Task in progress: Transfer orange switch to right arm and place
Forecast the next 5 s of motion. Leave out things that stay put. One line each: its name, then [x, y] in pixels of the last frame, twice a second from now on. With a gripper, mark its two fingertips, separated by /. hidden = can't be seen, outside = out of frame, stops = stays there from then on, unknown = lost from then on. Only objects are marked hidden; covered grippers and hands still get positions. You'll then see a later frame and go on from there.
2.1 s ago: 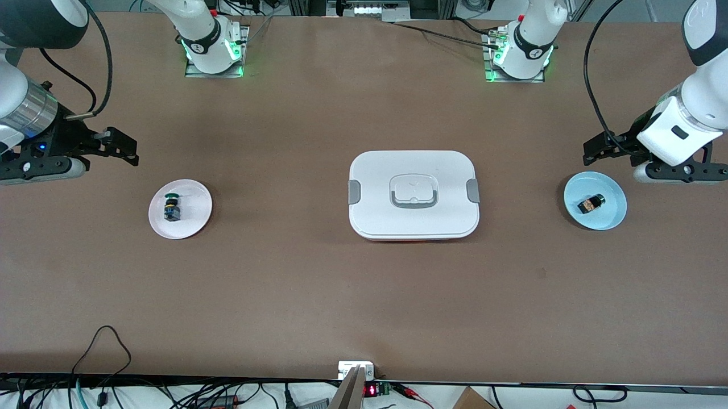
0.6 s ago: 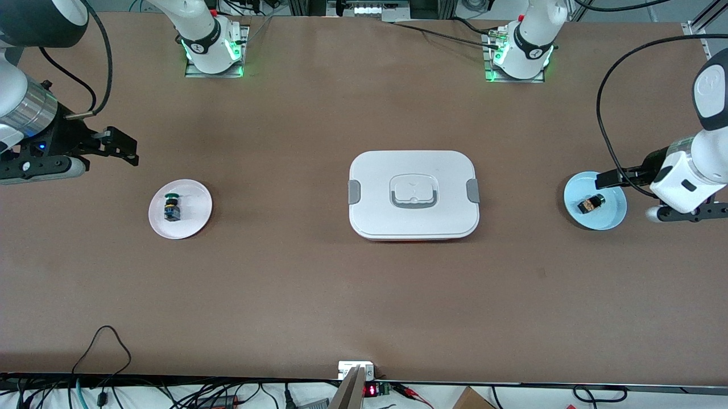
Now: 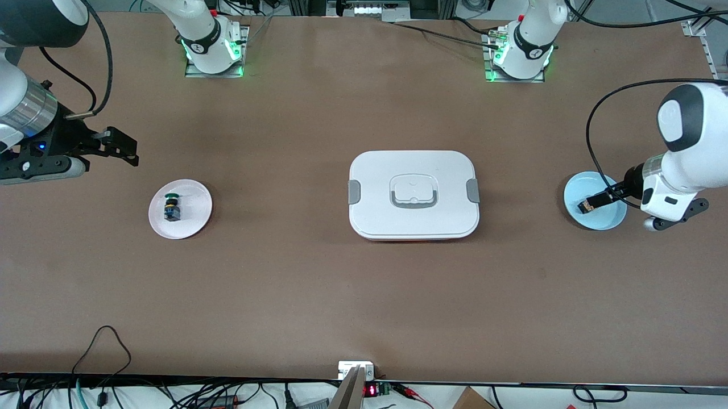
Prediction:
orange switch: [590, 204] [590, 204] [590, 204] [590, 204] [589, 204] [589, 204] [599, 205] [604, 207] [566, 213] [531, 215] [484, 200]
robot's left gripper: [589, 202]/[619, 188] [589, 211]/[614, 198] [586, 212]/[609, 199] [586, 210]/[609, 197] [580, 210]/[603, 197] [580, 207]/[597, 197] [592, 204]/[612, 196] [595, 208]/[617, 205] [562, 214]/[579, 223] [526, 207]/[536, 228] [481, 187]/[483, 215]

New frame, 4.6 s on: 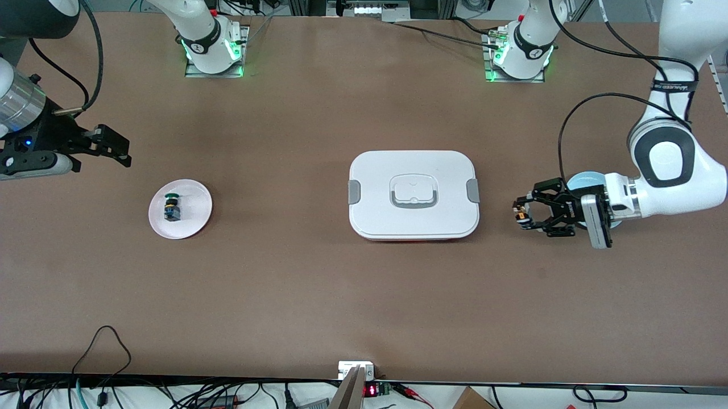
orange switch: [521, 212] [471, 196] [406, 184] [353, 175] [337, 173] [337, 173] [338, 174] [338, 174] [338, 174] [332, 176] [302, 180]
robot's left gripper: [515, 203]/[522, 226] [469, 183]/[469, 212] [396, 164]/[393, 196] [346, 156]/[346, 189] [333, 155]/[335, 189] [333, 155]/[335, 189] [333, 156]/[335, 190] [333, 156]/[335, 190] [333, 156]/[335, 190] [340, 146]/[340, 191] [400, 146]/[393, 189]
robot's right gripper: [82, 166]/[128, 162] [121, 158]/[161, 150] [197, 163]/[221, 153] [249, 168]/[258, 162] [298, 178]/[299, 179] [321, 173]/[319, 176] [341, 166]/[341, 168] [345, 166]/[345, 167] [347, 166]/[346, 167] [345, 166]/[345, 167] [312, 170]/[314, 169]

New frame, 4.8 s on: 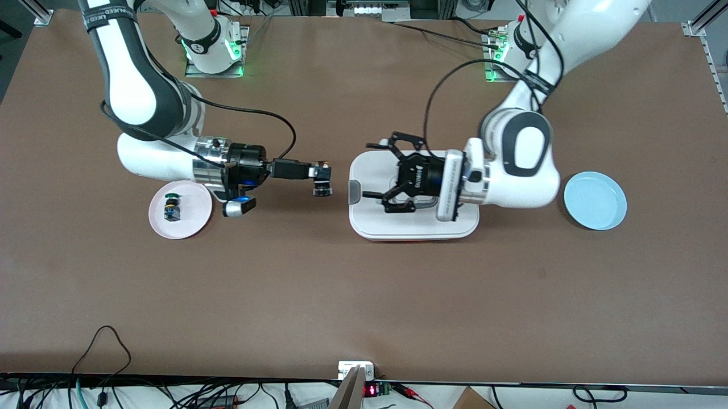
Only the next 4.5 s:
orange switch: [322, 180] [276, 180] [230, 181] [218, 188] [208, 195] [197, 202] stops
robot's left gripper: [367, 147]/[363, 191] [430, 138]/[426, 178] [464, 132]/[475, 167] [522, 151]/[550, 178] [552, 155]/[598, 164] [595, 156]/[642, 156] [584, 143]/[630, 144] stops
robot's right gripper: [330, 172]/[330, 173] [285, 168]/[291, 165] [224, 176]/[237, 172] [188, 185]/[203, 182] [192, 196]/[205, 193] [189, 201]/[202, 199] [187, 204]/[200, 202] [173, 207]/[200, 203] [135, 184]/[172, 176] [96, 168]/[140, 159]

